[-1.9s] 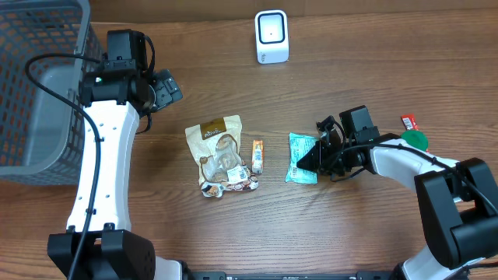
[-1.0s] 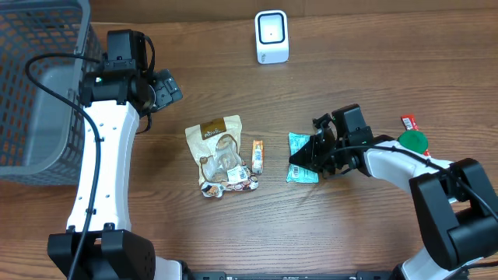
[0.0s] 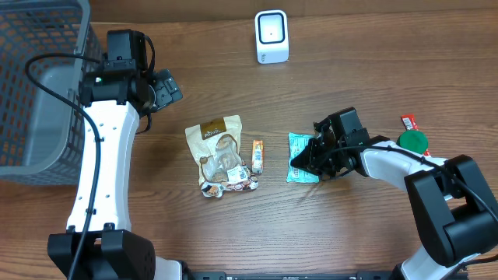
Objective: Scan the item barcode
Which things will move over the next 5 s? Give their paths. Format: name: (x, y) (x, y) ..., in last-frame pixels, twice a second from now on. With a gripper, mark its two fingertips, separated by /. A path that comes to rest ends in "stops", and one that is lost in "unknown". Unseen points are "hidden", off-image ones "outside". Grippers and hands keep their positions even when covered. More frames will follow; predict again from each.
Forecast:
robot's left gripper: (132, 111)/(169, 91) (132, 111)/(169, 91) (132, 111)/(169, 91) (132, 111)/(169, 91) (132, 111)/(169, 91) (156, 100)/(174, 89) (245, 124)/(245, 124) (291, 147)/(291, 147) (299, 158)/(299, 158) (294, 158)/(294, 158) (290, 155)/(291, 155)
robot's right gripper: (293, 165)/(293, 165) (293, 171)/(293, 171) (287, 179)/(287, 179) (280, 168)/(285, 168) (313, 154)/(325, 156) (320, 156)/(335, 157) (326, 154)/(345, 157) stops

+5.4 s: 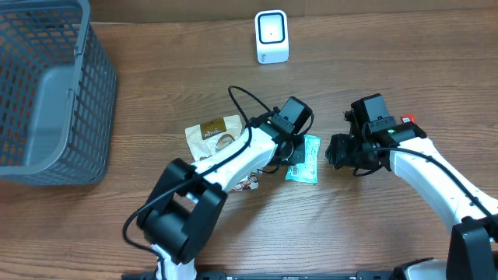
robot's left gripper: (289, 157)/(292, 157) (291, 158)/(293, 158) (291, 158)/(293, 158) (291, 158)/(293, 158) (291, 158)/(293, 158) (291, 158)/(293, 158) (287, 160)/(298, 160) (290, 165)/(300, 164) (294, 170)/(305, 169) (297, 170)/(297, 170) (293, 169)/(293, 169)
robot's right gripper: (328, 155)/(347, 157) (324, 154)/(343, 157) (318, 154)/(336, 157) (309, 143)/(326, 148) (311, 138)/(325, 144) (314, 143)/(317, 144) (315, 143)/(317, 144) (314, 143)/(317, 144) (314, 143)/(317, 144) (308, 139)/(319, 144) (308, 144)/(318, 149)

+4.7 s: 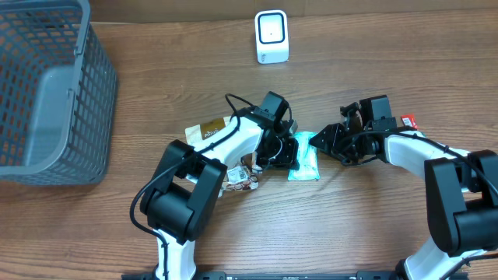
teal packet: (304, 156) (304, 160) (303, 161) (303, 161) (301, 163) (301, 161) (302, 161) (302, 161) (303, 159) (307, 148) (308, 137)
robot's left gripper: (294, 168)/(294, 168) (293, 170)/(293, 170) (290, 167)/(291, 167) (290, 170)/(300, 172) (294, 174)/(294, 174) (289, 168)/(289, 168) (290, 169)/(290, 169) (293, 176)/(294, 176) (292, 174)/(292, 174) (269, 143)/(272, 143) (198, 104)/(208, 102)
robot's right gripper: (311, 143)/(321, 149) (308, 144)/(318, 149) (309, 148)/(318, 153) (309, 148)/(318, 153) (305, 146)/(318, 153) (312, 142)/(323, 150) (314, 143)/(324, 151) (303, 150)/(314, 154) (307, 150)/(308, 150) (315, 131)/(315, 131) (314, 125)/(314, 125)

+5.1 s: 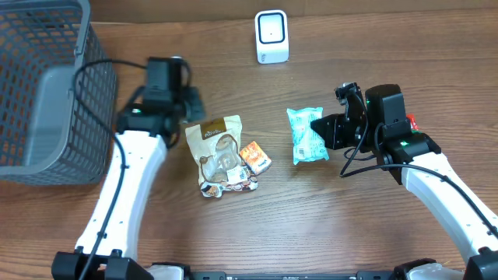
teal packet: (307, 135) (292, 104) (296, 34) hidden hidden (282, 3) (282, 5) (277, 6) (273, 8) (269, 12) (264, 19)
robot's left gripper: (178, 105)/(192, 101) (147, 113)/(184, 98) stops
robot's right gripper: (314, 124)/(314, 124) (301, 94)/(301, 94) (304, 34)/(304, 34) outside outside outside outside outside (268, 1)/(268, 1) (267, 11)/(267, 11) (259, 20)/(259, 20)

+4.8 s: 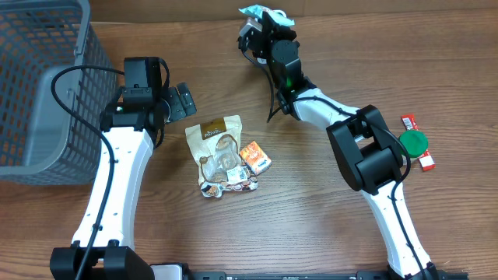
teal packet: (267, 16) (261, 25) (262, 29) (265, 33) hidden (362, 134) (362, 138) (363, 144) (363, 151) (367, 153) (378, 154)
robot's right gripper: (264, 14)/(264, 14) (258, 22)/(258, 22) (258, 29)/(258, 29) (259, 32)/(259, 32) (275, 14)/(275, 14) (351, 86)/(351, 86) (362, 129)/(362, 129) (352, 134)/(368, 132) (346, 140)/(349, 140) (346, 144)/(348, 144) (361, 142)/(362, 142)

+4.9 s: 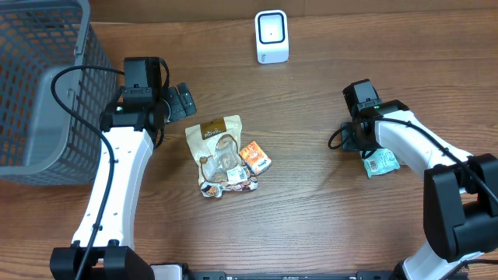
teal packet: (377, 154) (381, 156) (382, 157) (385, 156) stops
small orange pack: (255, 158) (255, 158) (255, 158) (255, 158) (255, 158) (255, 158) (255, 158) (256, 157) (258, 155) (266, 153) (278, 152)
robot's right gripper: (359, 142)/(359, 142) (371, 141)/(371, 141) (357, 153)/(359, 153) (366, 162)/(371, 161) (336, 151)/(343, 151) (270, 144)/(279, 142) (259, 149)/(269, 144) (263, 154)/(273, 149) (267, 152)/(277, 147) (273, 148)/(284, 144) (292, 149)/(305, 145)

